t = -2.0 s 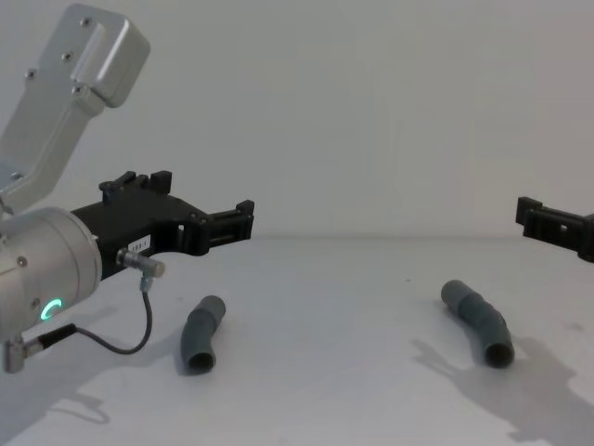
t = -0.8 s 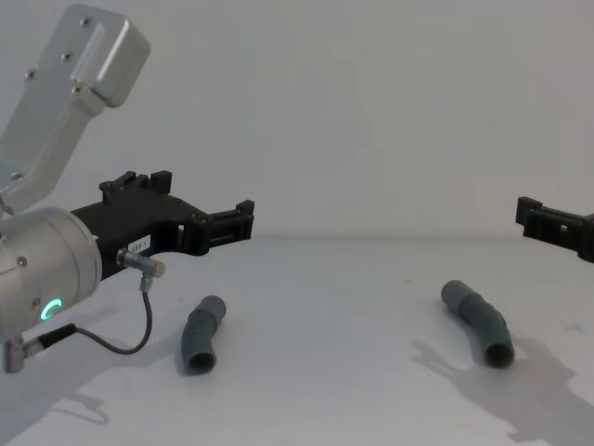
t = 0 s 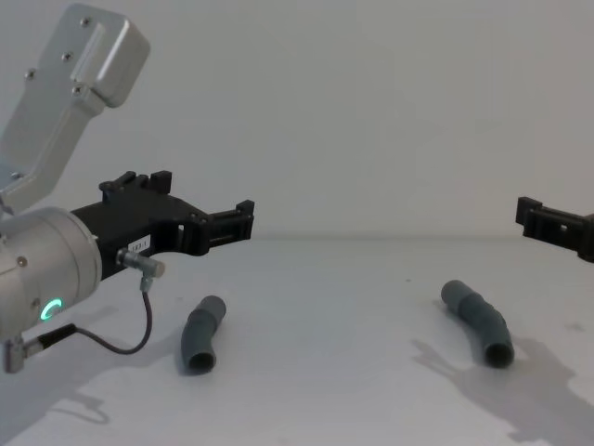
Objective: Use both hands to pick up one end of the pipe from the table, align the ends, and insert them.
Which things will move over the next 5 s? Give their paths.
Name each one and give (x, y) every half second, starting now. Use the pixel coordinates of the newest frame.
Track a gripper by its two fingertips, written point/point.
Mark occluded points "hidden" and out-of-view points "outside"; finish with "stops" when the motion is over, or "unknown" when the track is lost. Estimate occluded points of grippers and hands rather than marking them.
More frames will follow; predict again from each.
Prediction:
robot's left gripper: (173, 176)/(250, 207) (173, 176)/(250, 207) (168, 185)/(245, 215) (137, 213)/(217, 233) (131, 237)/(212, 251) (132, 259)/(211, 270) (143, 279)/(220, 290) (155, 285)/(230, 296) (160, 294)/(235, 305) (161, 302)/(235, 314) (166, 312)/(238, 326)

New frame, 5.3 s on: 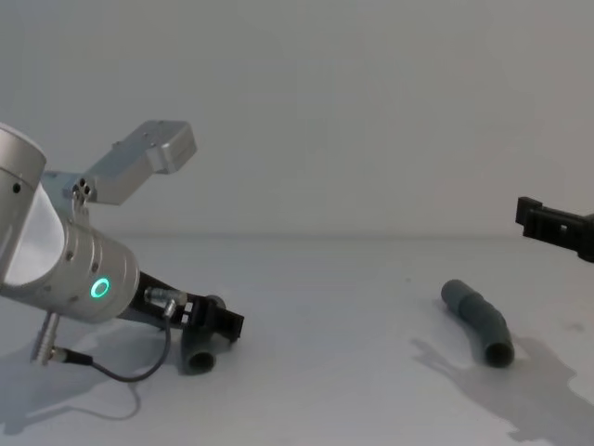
robot's left gripper: (171, 315)/(236, 328) (183, 318)/(227, 327) (187, 320)/(223, 327) (190, 321)/(219, 327) stops
robot's right gripper: (516, 204)/outside (516, 204)/outside (516, 204)/outside (516, 204)/outside (516, 204)/outside (511, 213)/outside (489, 251)/(567, 231) (469, 261)/(545, 244) (457, 284)/(532, 267) (451, 295)/(525, 277) (450, 311)/(524, 293)

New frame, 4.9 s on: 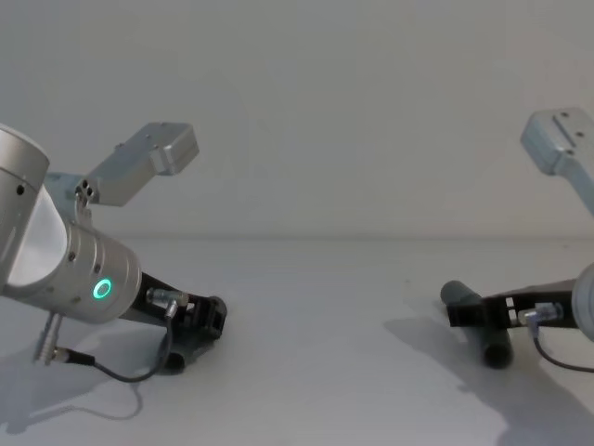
gray hose with white connector: (195, 332) (195, 332) (195, 332) (195, 332) (209, 314) (224, 295) (243, 260) (259, 229) (257, 225) (245, 227) (237, 229)
gray hose with open cuff: (482, 320) (484, 320) (486, 320) (488, 321) (483, 309) (478, 297) (467, 276) (452, 259) (442, 256) (438, 259) (432, 264)
robot's left gripper: (192, 321)/(216, 326) (192, 321)/(216, 326) (192, 322)/(216, 327) (192, 322)/(216, 327) (194, 320)/(218, 325) (223, 296)/(245, 304) (253, 242)/(273, 254) (275, 217)/(292, 231) (274, 218)/(288, 232) (260, 222)/(270, 237) (247, 218)/(254, 233)
robot's right gripper: (450, 309)/(524, 290) (451, 322)/(525, 305) (463, 323)/(511, 312) (479, 320)/(498, 316) (480, 321)/(498, 317) (468, 300)/(486, 296) (450, 270)/(466, 264) (435, 256)/(449, 247) (429, 259)/(440, 247) (429, 260)/(440, 248) (424, 276)/(433, 260)

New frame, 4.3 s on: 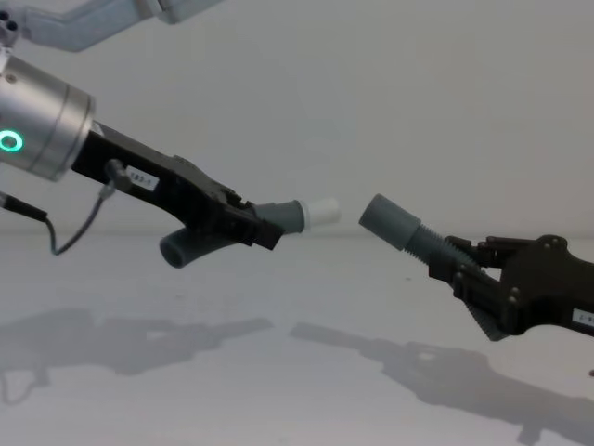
gray hose with white connector: (248, 227) (240, 228) (232, 230) (227, 233) (229, 238) (226, 238) (227, 238) (229, 238) (231, 239) (231, 240) (227, 237)
gray hose with open cuff: (440, 256) (435, 262) (429, 267) (424, 269) (421, 263) (419, 267) (417, 269) (416, 266) (417, 266) (415, 266) (410, 265)
robot's left gripper: (267, 221)/(278, 235) (251, 221)/(259, 235) (245, 219)/(252, 233) (251, 231)/(258, 245) (253, 238)/(259, 251) (248, 236)/(254, 250) (252, 238)/(256, 251) stops
robot's right gripper: (429, 259)/(441, 247) (427, 267)/(437, 253) (420, 284)/(429, 267) (415, 275)/(424, 258) (412, 269)/(421, 253) (412, 278)/(420, 261) (409, 279)/(417, 261) (408, 276)/(415, 258) (408, 275)/(415, 256) (406, 276)/(413, 256) (402, 276)/(409, 255)

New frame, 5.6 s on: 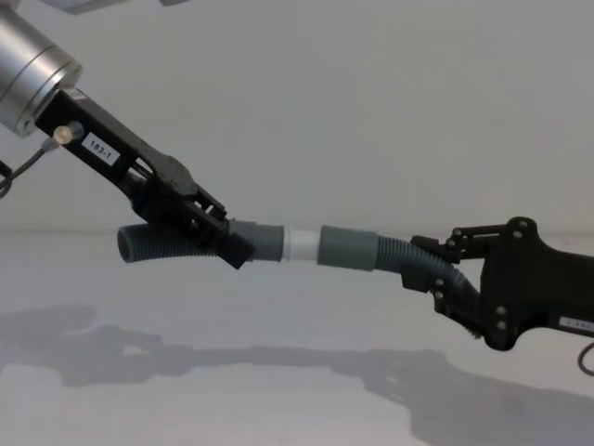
gray hose with white connector: (221, 241) (226, 238) (236, 235) (246, 233) (252, 232) (252, 233) (248, 232) (242, 230) (241, 227) (241, 222) (223, 227)
gray hose with open cuff: (409, 262) (414, 258) (419, 260) (425, 262) (430, 261) (434, 256) (435, 247) (434, 241) (432, 243) (430, 249) (433, 251)
robot's left gripper: (248, 245)/(248, 258) (250, 242)/(252, 254) (266, 236)/(268, 249) (282, 233)/(284, 245) (286, 234)/(288, 247) (284, 237)/(287, 250) (274, 232)/(278, 246) (268, 230)/(272, 244) (267, 227)/(271, 241) (270, 220)/(274, 234) (252, 228)/(255, 242)
robot's right gripper: (401, 271)/(408, 250) (406, 266)/(413, 244) (410, 270)/(416, 247) (412, 271)/(418, 248) (418, 270)/(425, 248) (426, 263)/(432, 242) (428, 252)/(435, 232) (428, 247)/(435, 226) (427, 252)/(434, 232) (424, 261)/(431, 240) (428, 263)/(435, 243)

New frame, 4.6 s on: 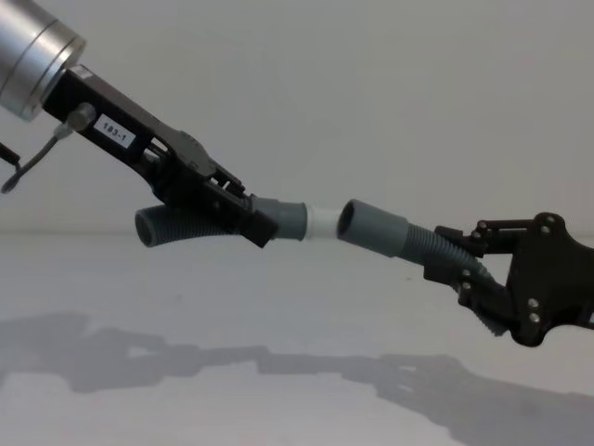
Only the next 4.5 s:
gray hose with white connector: (240, 220) (219, 229) (210, 228) (212, 221) (222, 215) (230, 211) (236, 213) (240, 215) (244, 215) (247, 215)
robot's left gripper: (268, 220)/(272, 234) (246, 230)/(249, 245) (234, 231)/(237, 246) (242, 218)/(245, 233) (252, 211)/(254, 226) (260, 210)/(263, 225) (264, 212)/(267, 226) (267, 213)/(270, 227) (275, 213)/(278, 228) (278, 214)/(281, 228)

